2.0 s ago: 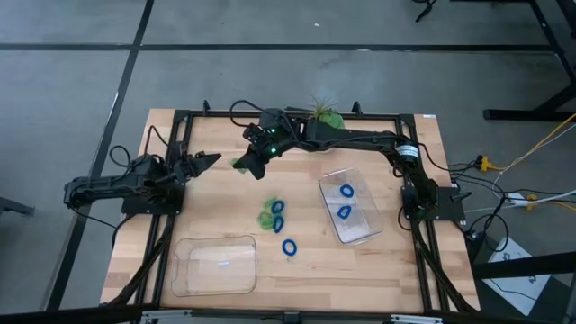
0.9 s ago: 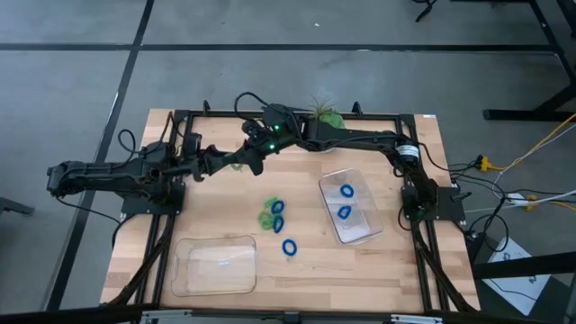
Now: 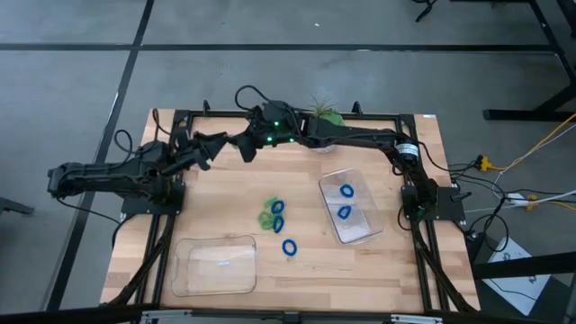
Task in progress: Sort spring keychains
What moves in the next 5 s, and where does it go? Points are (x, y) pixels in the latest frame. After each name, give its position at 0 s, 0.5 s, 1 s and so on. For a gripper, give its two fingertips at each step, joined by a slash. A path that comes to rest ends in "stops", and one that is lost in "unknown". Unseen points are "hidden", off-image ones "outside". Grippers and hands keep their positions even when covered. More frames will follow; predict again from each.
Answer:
green spring keychain: (232, 141) (230, 127) (230, 127) (231, 131) (232, 135) (232, 139) (235, 152) (238, 166) (240, 179) (225, 221) (203, 261)
robot's left gripper: (227, 133)/(229, 138) (229, 139)/(231, 143) (233, 136)/(236, 141) (232, 129)/(236, 134) (237, 134)/(239, 137) (241, 141)/(241, 142) (245, 152)/(245, 153) (244, 161)/(244, 161) (241, 184)/(241, 184) (222, 226)/(222, 226) (200, 267)/(200, 268)
robot's right gripper: (230, 137)/(230, 137) (228, 125)/(228, 125) (228, 124)/(228, 124) (227, 128)/(227, 128) (227, 131)/(228, 131) (228, 138)/(229, 137) (232, 155)/(232, 152) (243, 150)/(245, 147) (257, 157)/(258, 154) (265, 178)/(266, 174) (267, 190)/(267, 186)

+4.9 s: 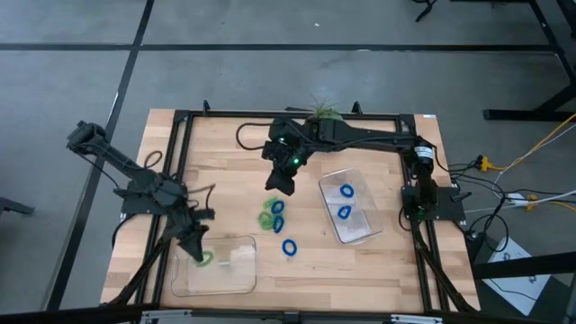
green spring keychain: (204, 258) (199, 272) (204, 268) (208, 263) (209, 260) (209, 257) (208, 256) (210, 256) (219, 257) (233, 256) (234, 256)
robot's left gripper: (201, 262)/(201, 262) (198, 274)/(198, 275) (205, 271)/(203, 273) (208, 268)/(205, 272) (211, 264)/(209, 266) (208, 259)/(208, 261) (209, 259)/(208, 261) (209, 256)/(207, 262) (211, 255)/(208, 262) (221, 246)/(220, 252) (241, 230)/(240, 234)
robot's right gripper: (267, 189)/(267, 185) (266, 188)/(267, 184) (266, 187)/(267, 183) (266, 187)/(267, 183) (266, 185)/(266, 181) (265, 183)/(266, 179) (265, 183)/(266, 179) (266, 184)/(266, 179) (268, 184)/(268, 180) (274, 187)/(275, 182) (289, 203)/(289, 198)

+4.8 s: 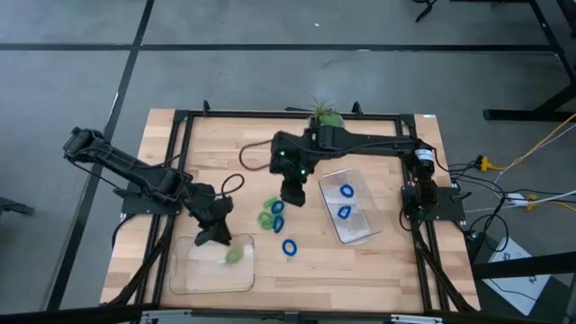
green spring keychain: (271, 203) (271, 203) (271, 203) (271, 203) (271, 203) (271, 203) (271, 203) (271, 201) (270, 197) (269, 189) (267, 174)
robot's left gripper: (232, 239)/(231, 244) (254, 213)/(253, 216) (272, 195)/(272, 196) (271, 192)/(271, 192) (266, 193)/(267, 196) (266, 198)/(268, 207) (267, 197)/(270, 206) (267, 199)/(269, 205) (266, 204)/(266, 205) (268, 191)/(268, 191) (264, 173)/(264, 173)
robot's right gripper: (281, 196)/(282, 192) (297, 203)/(297, 198) (309, 192)/(309, 191) (325, 188)/(325, 188) (332, 189)/(332, 189) stops

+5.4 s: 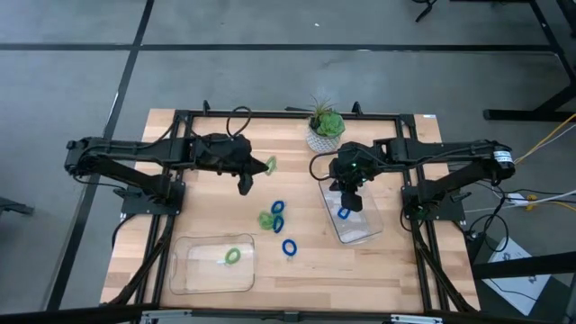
green spring keychain: (270, 166) (270, 183) (257, 212) (240, 245) (231, 255) (223, 259) (220, 261) (221, 262) (224, 270) stops
robot's left gripper: (268, 167)/(268, 168) (268, 183)/(268, 184) (261, 211)/(260, 211) (238, 245)/(238, 245) (220, 265)/(219, 265) (213, 260)/(213, 260) (222, 260)/(222, 260) (220, 263)/(221, 265) (219, 260)/(221, 267) (223, 255)/(224, 259) (253, 214)/(254, 216)

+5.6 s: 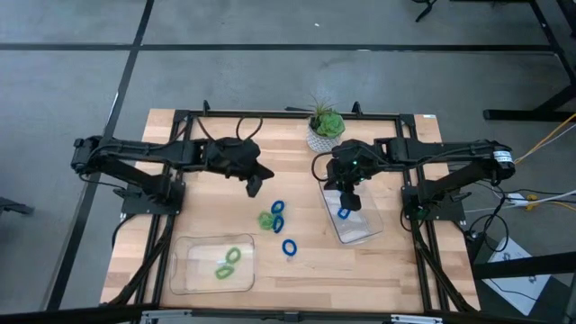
blue spring keychain: (277, 207) (277, 207) (277, 207) (277, 207) (277, 207) (276, 208) (275, 209) (274, 207) (278, 190) (284, 172) (292, 164)
robot's left gripper: (273, 174)/(274, 175) (278, 186)/(278, 187) (279, 200)/(279, 201) (280, 202)/(280, 203) (281, 208)/(281, 212) (278, 210)/(278, 215) (277, 212)/(277, 215) (275, 211)/(275, 211) (278, 188)/(278, 189) (286, 174)/(286, 174) (293, 164)/(292, 164)
robot's right gripper: (325, 189)/(325, 188) (320, 193)/(320, 188) (321, 195)/(319, 186) (321, 195)/(319, 186) (323, 196)/(323, 187) (324, 200)/(323, 192) (324, 200)/(323, 191) (324, 199)/(322, 190) (315, 192)/(314, 183) (308, 183)/(307, 174) (295, 165)/(293, 156)

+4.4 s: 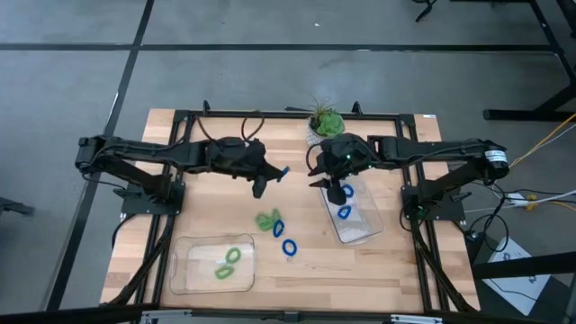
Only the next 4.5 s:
blue spring keychain: (283, 174) (290, 165) (294, 160) (296, 161) (303, 164) (327, 177) (348, 193) (348, 203) (347, 211) (347, 211)
robot's left gripper: (283, 174)/(284, 174) (292, 167)/(292, 168) (292, 158)/(292, 159) (293, 159)/(293, 160) (293, 160)/(293, 164) (292, 156)/(293, 165) (290, 162)/(291, 170) (288, 166)/(290, 173) (288, 167)/(289, 174) (279, 178)/(282, 185)
robot's right gripper: (310, 186)/(309, 176) (297, 168)/(295, 159) (293, 160)/(291, 152) (293, 159)/(293, 158) (298, 162)/(298, 161) (321, 174)/(321, 173) (349, 194)/(349, 193) (352, 194)/(352, 191) (352, 196)/(354, 187) (332, 188)/(333, 177)

